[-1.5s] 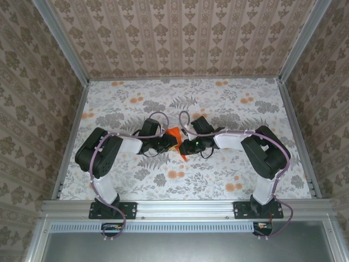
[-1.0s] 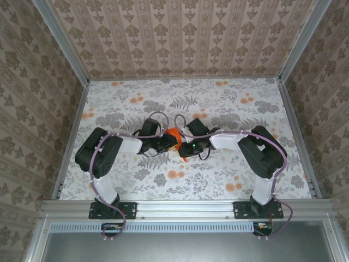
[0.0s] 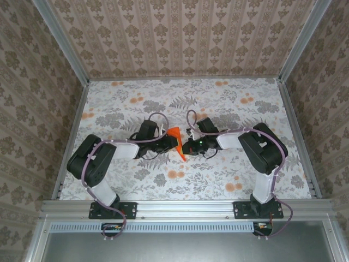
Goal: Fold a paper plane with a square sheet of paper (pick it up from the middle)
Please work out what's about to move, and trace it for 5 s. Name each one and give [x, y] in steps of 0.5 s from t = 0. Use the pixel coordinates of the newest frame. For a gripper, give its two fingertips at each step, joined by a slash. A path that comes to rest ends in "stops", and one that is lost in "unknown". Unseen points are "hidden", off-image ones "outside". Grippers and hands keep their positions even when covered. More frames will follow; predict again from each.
robot's right gripper: [181, 153]/[181, 153] [181, 154]/[181, 154] [180, 154]/[182, 154] [181, 156]/[183, 157] [182, 157]/[183, 157] [183, 157]/[185, 157] [184, 158]/[185, 158] [185, 156]/[188, 157] [181, 156]/[182, 156] stops

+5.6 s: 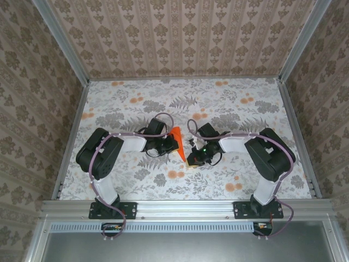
robot's left gripper: [178, 148]/[178, 148] [178, 148]/[178, 148] [178, 143]/[180, 143] [178, 143]/[179, 143] [177, 144]/[178, 144] [176, 142]/[177, 142] [166, 131]/[167, 131] [159, 127]/[160, 127] [149, 123]/[157, 121] [159, 144]/[177, 141] [170, 146]/[183, 143]
robot's right gripper: [187, 166]/[187, 166] [181, 155]/[181, 155] [182, 157]/[183, 157] [183, 158]/[183, 158] [183, 159]/[183, 159] [184, 159]/[184, 159] [184, 160]/[185, 160] [185, 162]/[185, 162] [182, 147]/[190, 147] [200, 140]/[214, 143] [205, 139]/[218, 144]

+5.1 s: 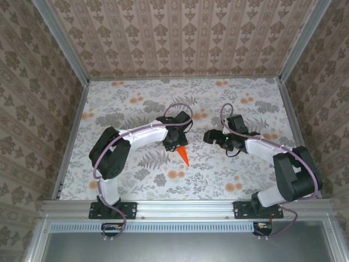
orange paper plane: [178, 143] [179, 139] [180, 135] [181, 130] [188, 136] [181, 141] [181, 141] [182, 141] [183, 140] [185, 139] [189, 140]
robot's left gripper: [172, 147]/[181, 144] [169, 149]/[176, 146] [171, 147]/[171, 146] [178, 129]/[178, 129] [181, 136]/[181, 136] [175, 144]/[175, 144] [175, 143]/[175, 143] [175, 143]/[175, 143] [175, 143]/[175, 143] [163, 140]/[174, 134] [149, 144]/[165, 137]
robot's right gripper: [205, 139]/[218, 144] [205, 139]/[218, 144] [205, 139]/[218, 144] [209, 134]/[223, 139] [202, 138]/[214, 141] [183, 148]/[193, 148] [181, 150]/[188, 150] [179, 151]/[187, 151] [181, 151]/[187, 151] [188, 149]/[189, 149] [193, 146]/[195, 146]

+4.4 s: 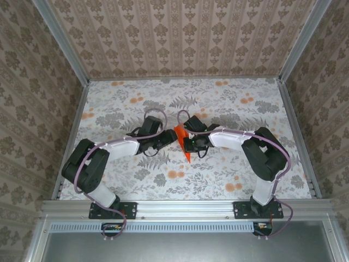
orange paper plane: [184, 139] [188, 140] [190, 138] [188, 124] [189, 117] stops
robot's left gripper: [167, 142]/[175, 137] [150, 143]/[166, 136] [146, 145]/[162, 138] [144, 144]/[160, 137] [141, 144]/[158, 138] [122, 129]/[140, 123] [93, 129]/[113, 121] [100, 130]/[119, 128] [105, 125]/[124, 125] [105, 125]/[124, 124] unknown
robot's right gripper: [186, 149]/[187, 149] [194, 146]/[196, 146] [192, 147]/[195, 147] [190, 132]/[192, 132] [191, 126]/[193, 126] [189, 123]/[197, 123] [227, 102]/[247, 107] [248, 126]/[267, 131] [238, 120]/[257, 122] [235, 121]/[254, 122] unknown

